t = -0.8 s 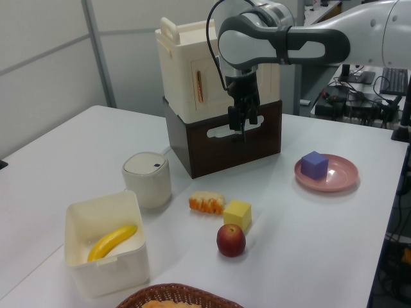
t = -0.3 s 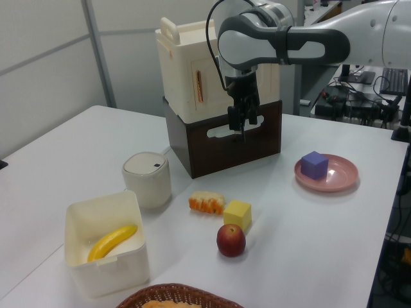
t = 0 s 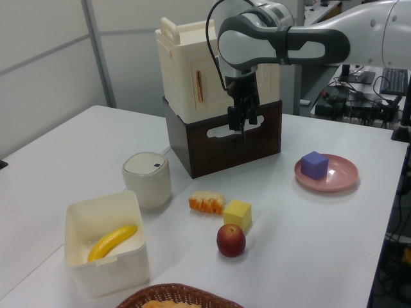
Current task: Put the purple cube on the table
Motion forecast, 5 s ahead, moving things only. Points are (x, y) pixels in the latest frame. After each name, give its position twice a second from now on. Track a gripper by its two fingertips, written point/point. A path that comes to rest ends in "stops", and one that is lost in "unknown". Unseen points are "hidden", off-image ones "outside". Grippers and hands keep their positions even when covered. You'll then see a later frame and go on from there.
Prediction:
purple cube: (315, 166) (315, 166) (315, 166) (315, 166) (315, 166) (315, 166) (315, 166) (315, 166) (315, 165) (314, 164) (300, 154)
gripper: (253, 125)/(242, 141) (253, 125)/(242, 141) (254, 121)/(243, 137) (256, 120)/(246, 136) (277, 116)/(265, 131) (303, 129)/(289, 142) (311, 144)/(295, 155) (321, 146)/(307, 159) (325, 154)/(311, 166) (321, 158)/(313, 166) (308, 147)/(301, 154)

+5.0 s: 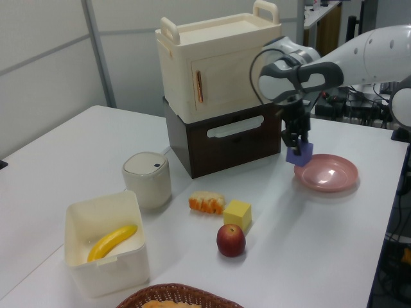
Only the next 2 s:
purple cube: (299, 153) (279, 163) (276, 176) (274, 187) (274, 187)
gripper: (306, 147)/(299, 154) (285, 154)/(278, 164) (270, 151)/(257, 169) (255, 138)/(240, 152) (245, 134)/(229, 149)

